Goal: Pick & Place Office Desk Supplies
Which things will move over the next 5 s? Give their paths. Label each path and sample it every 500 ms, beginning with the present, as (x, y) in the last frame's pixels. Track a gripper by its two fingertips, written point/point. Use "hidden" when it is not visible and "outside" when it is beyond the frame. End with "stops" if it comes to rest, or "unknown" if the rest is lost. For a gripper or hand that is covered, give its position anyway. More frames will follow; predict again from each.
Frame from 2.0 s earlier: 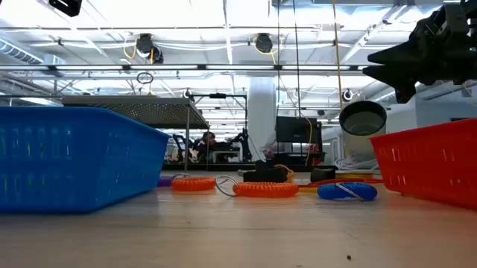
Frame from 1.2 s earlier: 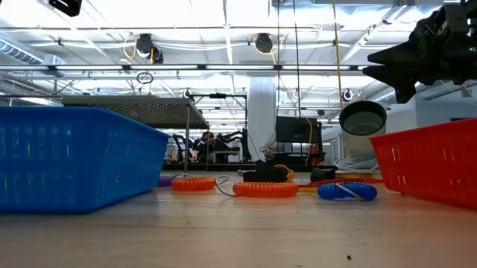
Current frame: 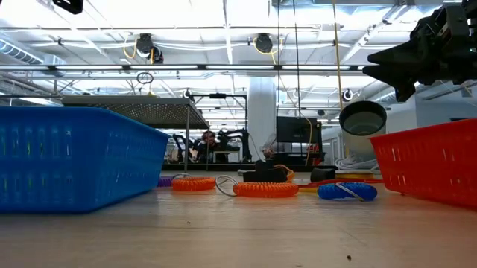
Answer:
robot's left gripper: outside outside outside outside (142, 38)/(140, 30) (148, 13)/(147, 7) outside stops
robot's right gripper: (367, 83)/(363, 91) (367, 82)/(363, 91) (368, 53)/(363, 63) (347, 49)/(343, 57) (305, 86)/(301, 87) (293, 139)/(290, 133) (283, 155)/(281, 148) (282, 166)/(280, 159) (276, 182)/(273, 174) (275, 184)/(272, 178) (276, 184)/(274, 178)

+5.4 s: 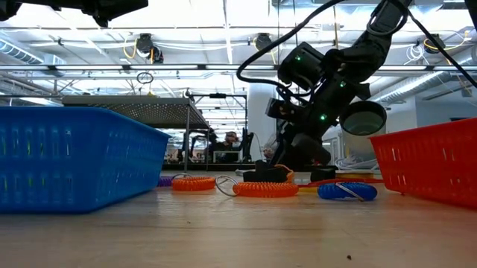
yellow Crayola crayon box: (265, 175) (267, 175) (269, 175) (268, 168) (263, 138) hidden hidden hidden (89, 46) (93, 65) (85, 105)
robot's left gripper: outside outside outside outside (148, 2)/outside outside outside outside outside stops
robot's right gripper: (278, 184)/(276, 177) (278, 183)/(276, 178) (279, 179)/(279, 178) (277, 175)/(277, 175) (267, 115)/(267, 115) (270, 39)/(270, 39) outside outside outside (133, 13)/(133, 13) (141, 68)/(141, 68)

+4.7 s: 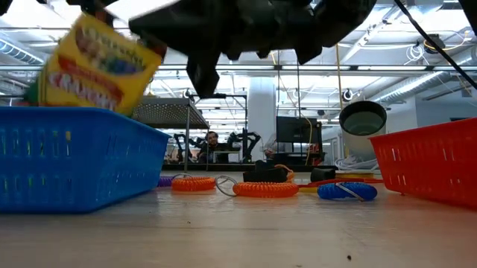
yellow Crayola crayon box: (95, 78) (77, 123) (59, 168) (52, 186) stops
robot's right gripper: (136, 42)/(136, 42) (140, 68)/(141, 68) (138, 57)/(141, 75) (206, 60)/(207, 73) (300, 114)/(302, 114) (346, 147)/(347, 144) (364, 171)/(363, 166) (351, 173)/(352, 169) (341, 173)/(343, 170) (345, 174)/(347, 173) (348, 175)/(349, 173)

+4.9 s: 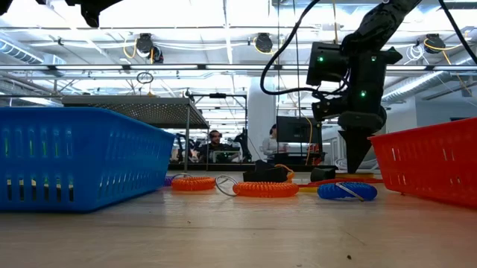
yellow Crayola crayon box: (349, 176) (349, 177) (349, 177) (348, 177) (315, 151) (279, 85) (255, 0) hidden hidden (141, 85) (140, 102)
robot's right gripper: (348, 175)/(349, 173) (350, 181)/(352, 180) (350, 183)/(352, 183) (343, 182)/(343, 182) (307, 151)/(307, 151) (286, 47)/(286, 47) outside outside outside (151, 45)/(151, 45) (155, 70)/(155, 71)

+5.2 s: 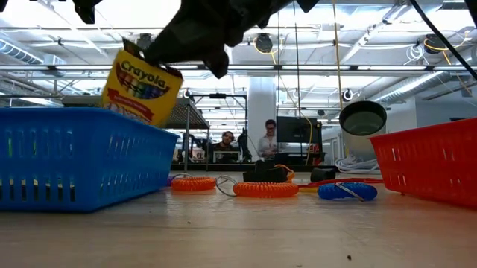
black strap with buckle: (323, 175) (323, 175) (323, 175) (323, 175) (323, 175) (323, 175) (323, 176) (316, 175) stops
robot's left gripper: outside outside outside outside outside outside stops
robot's right gripper: (149, 62)/(149, 63) (140, 46)/(145, 60) (151, 51)/(156, 64) (222, 78)/(222, 86) (302, 123)/(295, 125) (318, 134)/(300, 135) (347, 186)/(326, 182) (342, 191)/(323, 186) (320, 167)/(305, 163) (316, 173)/(302, 168) (312, 179)/(304, 176)

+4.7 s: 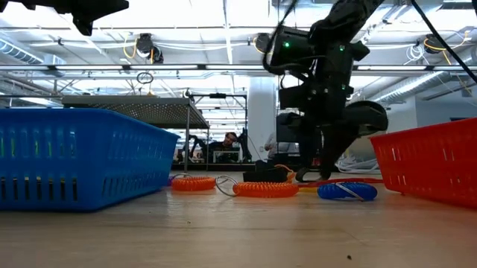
black strap with buckle: (313, 176) (312, 176) (303, 143) (289, 94) (276, 45) (314, 54) (373, 76) (400, 82) (420, 101) (415, 78) (402, 43)
robot's right gripper: (319, 180)/(304, 176) (307, 177)/(307, 177) (298, 148)/(298, 147) (246, 33)/(246, 33) (257, 24)/(257, 24) (305, 57)/(305, 57) (390, 81)/(390, 81) (421, 90)/(421, 90) outside outside (475, 13)/(475, 13)

